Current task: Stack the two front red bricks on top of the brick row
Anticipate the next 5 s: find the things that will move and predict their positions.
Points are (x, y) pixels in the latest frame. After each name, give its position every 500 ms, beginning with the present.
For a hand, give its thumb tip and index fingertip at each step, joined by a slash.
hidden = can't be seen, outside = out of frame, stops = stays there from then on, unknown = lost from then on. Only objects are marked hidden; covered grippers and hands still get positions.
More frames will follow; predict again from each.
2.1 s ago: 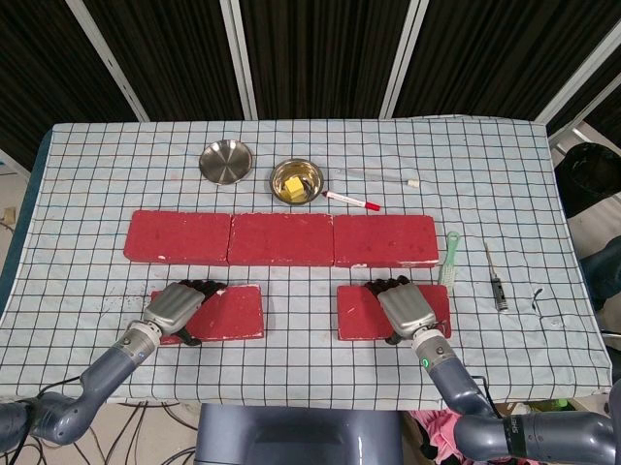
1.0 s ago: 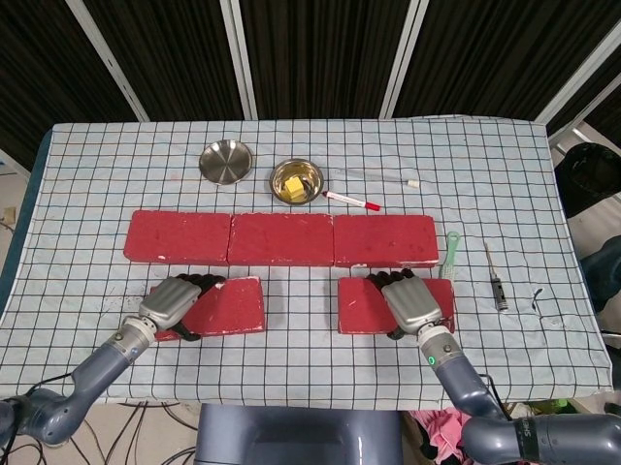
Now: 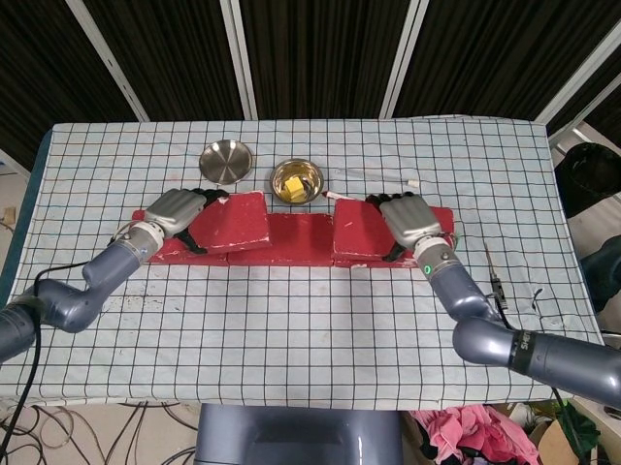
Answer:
red brick: (210, 226) (214, 226) (221, 227) (225, 230) stops
red brick: (393, 231) (370, 229) (364, 229) (361, 228) (360, 231) (354, 233) (352, 233) (351, 233) (348, 232) (343, 235) (343, 233)
left robot hand: (206, 252)/(228, 195) (209, 250)/(234, 196) (215, 251)/(242, 199) (217, 254)/(246, 203) stops
right robot hand: (383, 259)/(367, 200) (360, 253)/(341, 198) (355, 254)/(335, 200) (352, 253)/(334, 199) (351, 255)/(333, 201) (346, 257)/(327, 203) (344, 258)/(325, 204) (343, 258)/(324, 204) (341, 257)/(321, 203) (336, 259)/(317, 206) (335, 258)/(316, 204)

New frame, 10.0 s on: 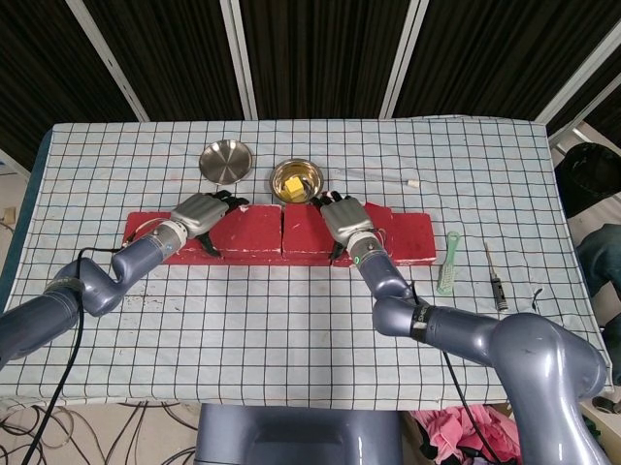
left robot hand: (219, 255)/(248, 201) (218, 254)/(248, 201) (218, 253)/(247, 200) (216, 252)/(245, 198) (215, 252)/(244, 198) (216, 253)/(245, 199) (216, 253)/(245, 199) (213, 252)/(242, 197) (208, 249)/(237, 192) (175, 255)/(206, 196) (136, 277)/(162, 220)
right robot hand: (329, 258)/(310, 201) (330, 258)/(310, 201) (330, 259)/(310, 201) (331, 259)/(310, 202) (331, 260)/(310, 202) (330, 259)/(310, 201) (330, 258)/(310, 201) (329, 256)/(310, 199) (327, 253)/(307, 191) (376, 233)/(365, 164) (453, 238)/(456, 164)

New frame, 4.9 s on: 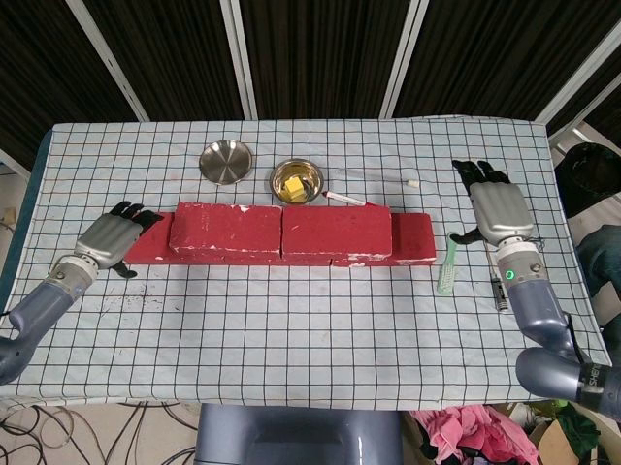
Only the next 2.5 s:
left robot hand: (136, 274)/(163, 217) (135, 287)/(159, 231) (143, 292)/(168, 235) (146, 294)/(170, 238) (143, 292)/(168, 235) (128, 290)/(150, 228)
right robot hand: (450, 236)/(453, 162) (464, 245)/(468, 171) (470, 249)/(474, 175) (474, 250)/(479, 178) (476, 253)/(481, 180) (501, 253)/(513, 179)

